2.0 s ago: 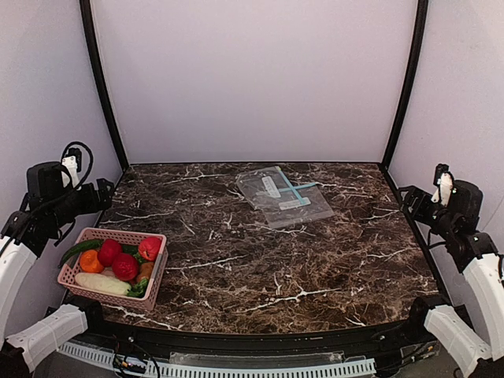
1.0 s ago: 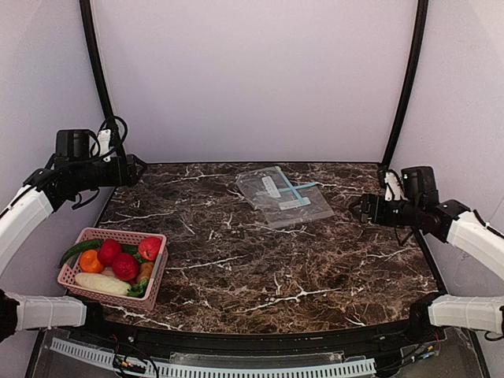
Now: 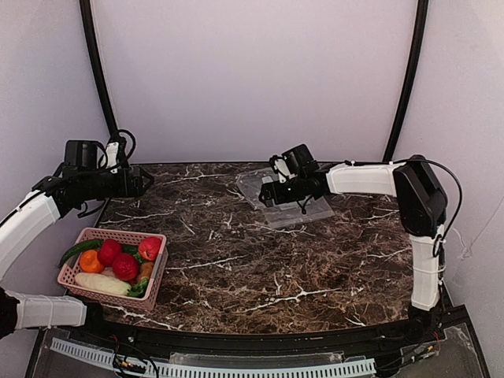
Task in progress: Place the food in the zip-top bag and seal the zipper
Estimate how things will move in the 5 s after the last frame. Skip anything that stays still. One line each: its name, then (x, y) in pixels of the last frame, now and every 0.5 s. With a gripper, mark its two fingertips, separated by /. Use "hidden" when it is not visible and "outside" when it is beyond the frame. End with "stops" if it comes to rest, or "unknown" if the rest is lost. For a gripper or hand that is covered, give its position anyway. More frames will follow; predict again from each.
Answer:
clear zip-top bag with blue zipper: (269, 188) (269, 188) (267, 189) (265, 186) (255, 200) (238, 216) (227, 222) (220, 225) stops
left gripper: (154, 177)/(154, 180) (149, 179)/(149, 182) (152, 180)/(152, 184) (171, 188)/(172, 192) (200, 191)/(201, 195) (205, 200)/(206, 205) (202, 206)/(204, 210) (202, 209)/(203, 213) stops
right gripper: (259, 196)/(266, 206) (250, 202)/(258, 212) (256, 203)/(259, 208) (259, 195)/(262, 199) (249, 206)/(252, 210) (230, 223)/(232, 226) (220, 230)/(222, 233) (215, 234)/(218, 238) (213, 240)/(216, 243) (214, 241)/(231, 257) (233, 228)/(253, 245)

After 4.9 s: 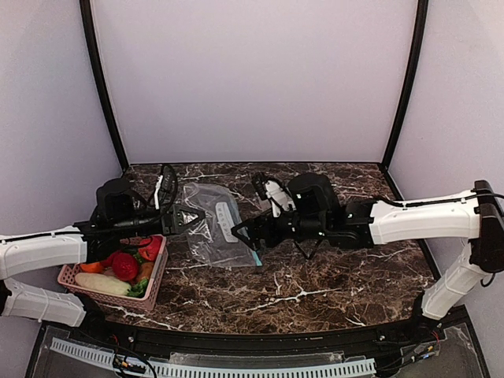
clear zip-top bag with blue zipper: (218, 227) (216, 223) (216, 221) (221, 222) (226, 223) (251, 227) (244, 244) (231, 256) (221, 264) (218, 264) (217, 258)
left gripper: (205, 213)/(205, 216) (198, 210)/(198, 212) (194, 209)/(194, 212) (195, 212)/(195, 216) (195, 216)/(195, 220) (185, 205)/(184, 209) (193, 210)/(192, 215) (206, 205)/(206, 219) (215, 213)/(215, 223) (217, 218)/(217, 221) (217, 219)/(217, 222)
right gripper: (232, 230)/(254, 249) (240, 221)/(250, 230) (247, 215)/(249, 219) (252, 217)/(253, 220) (256, 218)/(257, 220) (264, 226)/(264, 229) (255, 241)/(255, 243) (245, 254)/(245, 256) (243, 256)/(243, 258) (243, 254)/(243, 258) (245, 251)/(246, 256)

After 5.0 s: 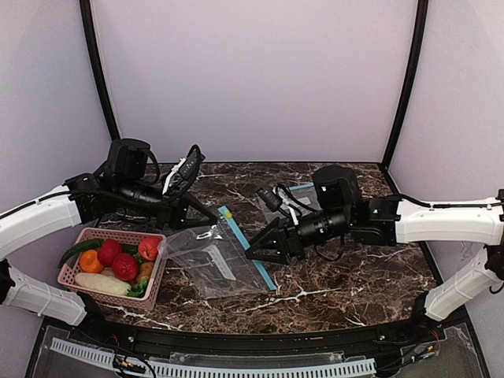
clear zip-top bag with blue zipper: (217, 258) (217, 256) (217, 259) (217, 260) (219, 261) (216, 260) (215, 263) (217, 262) (216, 254) (213, 247) (210, 245)
left gripper: (217, 219)/(217, 222) (217, 220)/(216, 223) (217, 224)/(216, 227) (217, 224)/(216, 227) (219, 222)/(218, 225) (220, 220)/(219, 223) (221, 220)/(220, 223) (220, 216)/(219, 219) (212, 206)/(212, 209) (204, 200)/(204, 203) (197, 198)/(197, 201)
right gripper: (246, 250)/(247, 256) (241, 239)/(242, 244) (231, 222)/(231, 228) (227, 223)/(228, 227) (226, 221)/(227, 224) (228, 222)/(229, 225) (232, 225)/(232, 228) (235, 228)/(235, 231) (238, 230)/(238, 233) (240, 234)/(241, 237) (244, 241)/(244, 244)

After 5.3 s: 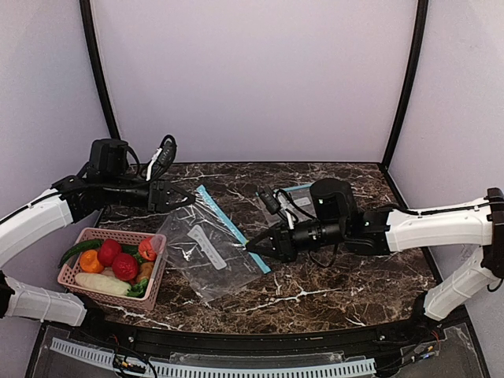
clear zip-top bag with blue zipper: (208, 246) (205, 246) (201, 247) (198, 242) (196, 242) (197, 255) (198, 265) stops
left gripper: (195, 198)/(195, 201) (194, 197)/(194, 200) (193, 196)/(193, 200) (192, 203)/(192, 207) (193, 217)/(192, 220) (196, 226)/(195, 230) (198, 234)/(197, 237) stops
right gripper: (246, 246)/(246, 248) (249, 254)/(249, 256) (253, 262)/(253, 265) (256, 266)/(257, 270) (252, 264)/(253, 271) (240, 260)/(242, 266) (230, 257)/(232, 264) stops

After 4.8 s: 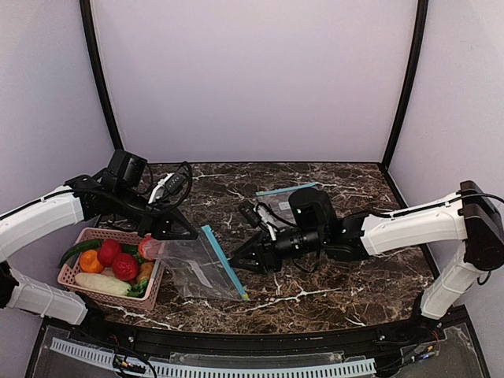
clear zip-top bag with blue zipper: (196, 265) (196, 265) (195, 267) (196, 271) (210, 264) (228, 254) (245, 244) (262, 235) (256, 238) (249, 242) (247, 243)
left gripper: (198, 234)/(197, 237) (198, 234)/(197, 237) (198, 234)/(197, 237) (198, 235)/(198, 238) (198, 229)/(197, 233) (198, 222)/(197, 226) (198, 215)/(197, 220) (200, 211)/(199, 216) (218, 221)/(218, 226) (234, 226)/(234, 231) (236, 231)/(236, 235)
right gripper: (229, 259)/(231, 265) (228, 259)/(229, 265) (224, 258)/(226, 263) (223, 259)/(225, 263) (234, 252)/(236, 256) (249, 244)/(250, 247) (264, 235)/(265, 238) (279, 227)/(280, 230) (262, 231)/(262, 234) (240, 236)/(241, 239) (237, 238)/(238, 240)

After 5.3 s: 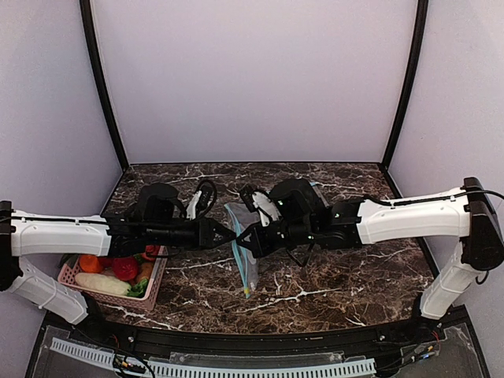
clear zip-top bag with blue zipper: (247, 244) (248, 243) (253, 242) (253, 241) (253, 240) (253, 239) (252, 238) (250, 237) (248, 236) (251, 229) (253, 225)
left gripper: (236, 235)/(236, 237) (231, 235)/(231, 238) (224, 237)/(224, 239) (234, 233)/(234, 236) (242, 237)/(242, 242) (244, 244)/(244, 250) (246, 245)/(246, 249) (244, 244)/(244, 247) (238, 242)/(238, 244) (241, 228)/(241, 230) (243, 220)/(243, 222)
right gripper: (236, 239)/(237, 241) (237, 238)/(238, 240) (242, 236)/(243, 239) (242, 235)/(243, 237) (242, 234)/(243, 236) (242, 233)/(242, 235) (241, 232)/(242, 235) (240, 232)/(241, 234) (241, 232)/(242, 234) (242, 226)/(243, 228) (243, 222)/(243, 224)

